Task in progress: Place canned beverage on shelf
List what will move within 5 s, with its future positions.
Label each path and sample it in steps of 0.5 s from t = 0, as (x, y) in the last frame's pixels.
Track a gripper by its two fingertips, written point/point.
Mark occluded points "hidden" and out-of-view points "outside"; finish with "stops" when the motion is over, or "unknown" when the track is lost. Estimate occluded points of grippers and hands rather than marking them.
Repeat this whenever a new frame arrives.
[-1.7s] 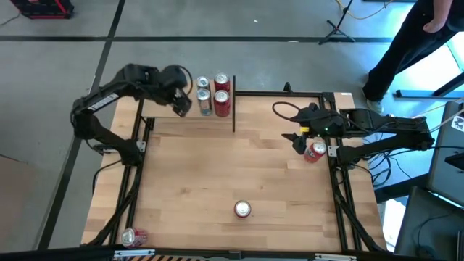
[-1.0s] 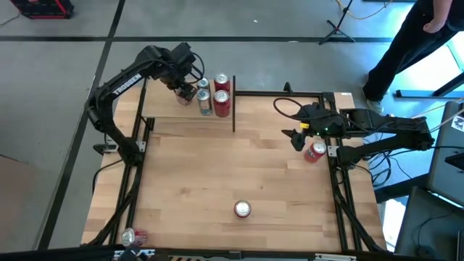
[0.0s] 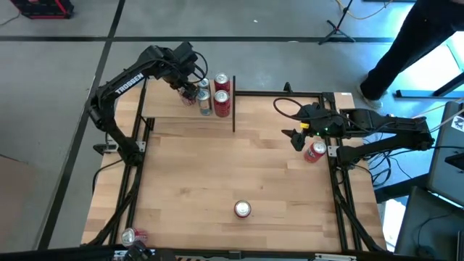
robot's left gripper: (181, 86)/(191, 94) (181, 86)/(191, 94) (180, 85)/(192, 95) (172, 81)/(185, 90) (182, 117)/(191, 128) (179, 164)/(187, 180) (145, 205)/(149, 225) (129, 222)/(129, 243) (129, 225)/(127, 246) (131, 226)/(129, 247) (139, 225)/(138, 241)
robot's right gripper: (282, 130)/(290, 118) (282, 130)/(290, 118) (281, 130)/(290, 117) (281, 132)/(289, 119) (281, 136)/(287, 121) (276, 148)/(278, 133) (258, 175)/(259, 160) (252, 183)/(255, 169) stops

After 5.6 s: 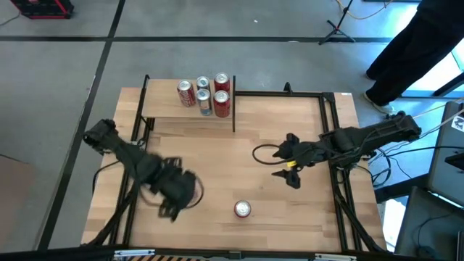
maroon soda can: hidden hidden hidden (188, 133) (205, 132) (209, 132) (202, 130) (187, 119) (185, 109) (187, 106) (187, 105)
robot's left gripper: (180, 185)/(179, 200) (202, 137)/(205, 151) (191, 109)/(193, 123) (179, 128)/(180, 140) (195, 125)/(197, 138) (202, 123)/(203, 136) (204, 119)/(206, 132) (182, 111)/(183, 125) (184, 97)/(185, 109) (186, 98)/(187, 109) (187, 93)/(188, 108)
robot's right gripper: (271, 174)/(272, 157) (290, 165)/(290, 148) (291, 156)/(294, 139) (274, 142)/(280, 126) (240, 141)/(240, 134) (222, 134)/(223, 133) (219, 136)/(219, 136) (231, 132)/(231, 131) stops

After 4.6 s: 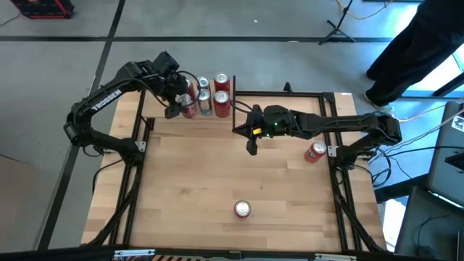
red soda can: (315, 152) (315, 152) (315, 152) (315, 152) (315, 152) (315, 152) (315, 152) (315, 152) (311, 150) (280, 147) (247, 150)
robot's left gripper: (186, 97)/(187, 109) (187, 92)/(188, 107) (187, 86)/(189, 102) (189, 75)/(194, 90) (199, 99)/(201, 115) (203, 106)/(205, 122) (204, 108)/(206, 124) (204, 108)/(206, 124) (204, 108)/(206, 124) (203, 126)/(204, 142) (189, 148)/(188, 164)
robot's right gripper: (233, 130)/(233, 130) (233, 130)/(233, 130) (233, 130)/(233, 129) (241, 125)/(241, 124) (286, 125)/(286, 125) (303, 137)/(314, 127) (311, 153)/(323, 142) (313, 154)/(327, 142) (313, 155)/(324, 147) (284, 148)/(287, 137) (256, 154)/(255, 141)

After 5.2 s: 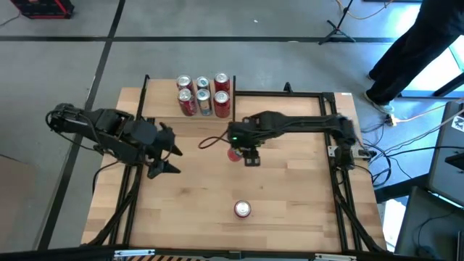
red soda can: (236, 152) hidden hidden hidden hidden (227, 167) (227, 167) (227, 167) (228, 168) (229, 169) (214, 161)
robot's left gripper: (183, 156)/(181, 171) (184, 164)/(183, 177) (187, 163)/(186, 177) (190, 160)/(190, 174) (218, 159)/(220, 173) (228, 159)/(231, 173) (228, 157)/(231, 171) (227, 154)/(230, 168) (226, 157)/(229, 172) (230, 162)/(233, 172) (216, 154)/(219, 164)
robot's right gripper: (247, 153)/(246, 141) (233, 165)/(231, 153) (232, 175)/(228, 159) (238, 175)/(236, 154) (264, 177)/(267, 155) (290, 187)/(296, 168) stops

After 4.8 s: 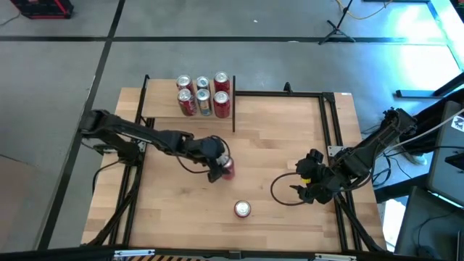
red soda can: (226, 167) (196, 151) (167, 127) (163, 107) (167, 94) (168, 91) stops
robot's left gripper: (226, 159)/(229, 170) (194, 143)/(199, 152) (163, 119)/(171, 128) (159, 100)/(167, 109) (162, 89)/(170, 96) (165, 83)/(172, 90) (162, 82)/(171, 90) (158, 73)/(169, 83) (163, 72)/(167, 84) (169, 93)/(167, 105) (212, 123)/(211, 139)
robot's right gripper: (290, 186)/(296, 166) (289, 183)/(295, 164) (283, 175)/(291, 157) (276, 172)/(283, 154) (276, 175)/(283, 158) (275, 176)/(283, 159) (275, 176)/(283, 159) (275, 176)/(283, 159) (276, 179)/(283, 162) (276, 185)/(281, 165) (287, 202)/(286, 180)

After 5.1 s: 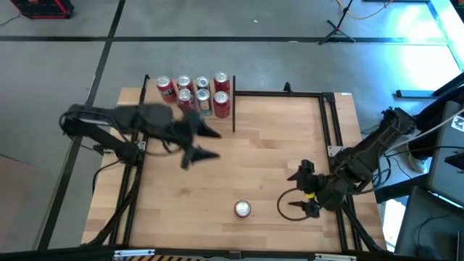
red soda can: (242, 210) (242, 210) (242, 210) (242, 211) (242, 209) (211, 174) (169, 130) (153, 112) (156, 109) (163, 104) (166, 102)
robot's left gripper: (220, 135)/(219, 152) (247, 182)/(247, 202) (250, 199)/(251, 218) (245, 200)/(246, 218) (244, 200)/(247, 213) (216, 166)/(221, 179) (169, 123)/(177, 135) (146, 103)/(155, 112) (151, 101)/(161, 109) (158, 95)/(168, 103) (162, 94)/(171, 99)
robot's right gripper: (288, 203)/(287, 181) (291, 206)/(290, 184) (293, 209)/(291, 187) (294, 211)/(292, 189) (294, 210)/(292, 188) (293, 208)/(291, 186) (283, 195)/(286, 175) (273, 184)/(278, 166) (268, 180)/(275, 163) stops

